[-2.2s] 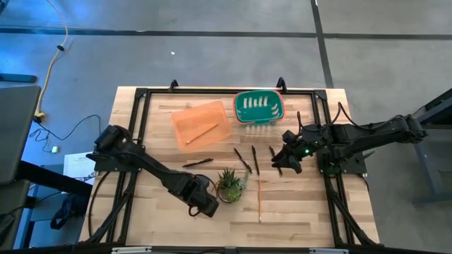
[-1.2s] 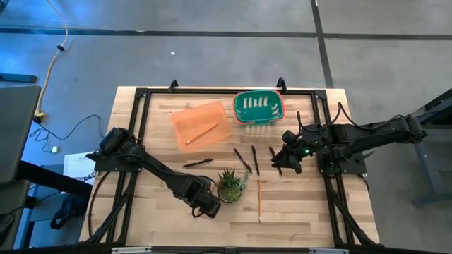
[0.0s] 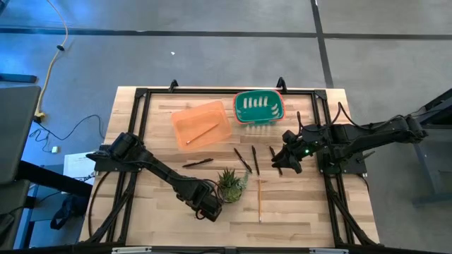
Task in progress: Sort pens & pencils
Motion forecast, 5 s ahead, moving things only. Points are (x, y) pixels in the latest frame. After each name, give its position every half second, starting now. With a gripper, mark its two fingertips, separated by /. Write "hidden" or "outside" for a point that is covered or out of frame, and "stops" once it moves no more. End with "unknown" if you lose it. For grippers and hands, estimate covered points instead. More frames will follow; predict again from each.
robot's left gripper: (198, 206)/(204, 210) (197, 207)/(201, 209) (196, 206)/(199, 208) (195, 203)/(199, 206) (197, 204)/(201, 206) (199, 205)/(201, 206) (197, 205)/(198, 205) (195, 202)/(195, 203) (195, 198)/(195, 198) stops

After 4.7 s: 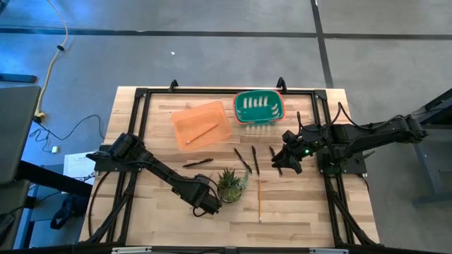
orange pencil: hidden hidden (198, 174) (195, 170) (194, 166) (195, 160) (197, 151) (201, 138) (204, 126) (204, 122) (203, 125)
robot's left gripper: (197, 197)/(197, 197) (195, 194)/(195, 194) (192, 185)/(192, 185) (190, 178)/(190, 178) (190, 175)/(190, 175) (189, 169)/(189, 169) (190, 160)/(190, 160) (192, 141)/(192, 141) (193, 126)/(193, 126) (193, 120)/(193, 120) (192, 127)/(192, 127)

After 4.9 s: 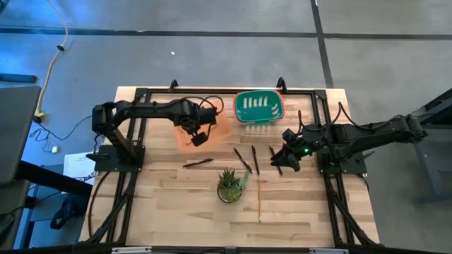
robot's left gripper: (192, 125)/(192, 125) (193, 130)/(193, 130) (195, 131)/(195, 131) (195, 132)/(195, 132) (195, 132)/(196, 134) (195, 130)/(197, 133) (196, 127)/(198, 130) (204, 117)/(206, 120) (216, 113)/(217, 117) (215, 123)/(217, 126) (209, 126)/(210, 130)

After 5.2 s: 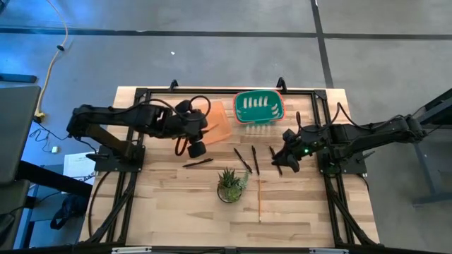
robot's left gripper: (206, 126)/(208, 130) (193, 127)/(194, 131) (189, 129)/(190, 133) (188, 130)/(189, 134) (187, 130)/(188, 134) (185, 130)/(186, 134) (179, 124)/(180, 128) (176, 119)/(177, 123) stops
robot's right gripper: (272, 164)/(272, 159) (270, 163)/(272, 161) (265, 183)/(268, 181) (258, 190)/(263, 190) (257, 194)/(263, 194) (258, 201)/(266, 202) (259, 202)/(266, 203) (255, 206)/(262, 207) (257, 209)/(265, 210) stops

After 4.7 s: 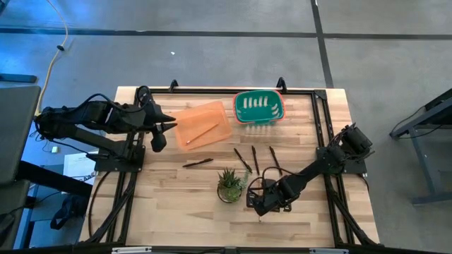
robot's right gripper: (257, 208)/(265, 209) (259, 207)/(265, 208) (257, 210)/(264, 210) (258, 209)/(265, 209) (257, 208)/(264, 208) (257, 210)/(264, 210) (261, 211)/(267, 211) (265, 210)/(267, 210) (267, 210)/(267, 210) stops

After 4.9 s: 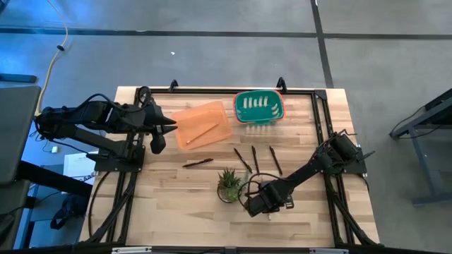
orange pencil: (265, 199) (266, 200) (266, 201) (266, 201) (267, 201) (268, 201) (270, 200) (272, 198) (273, 195) (271, 191) (262, 180)
robot's right gripper: (269, 210)/(269, 210) (269, 213)/(269, 213) (270, 213)/(271, 213) (270, 213)/(271, 213) (271, 214)/(272, 214) (272, 213)/(273, 213) (273, 214)/(273, 214) (276, 210)/(276, 210) (277, 206)/(277, 206) (275, 202)/(275, 202) (265, 191)/(265, 191)

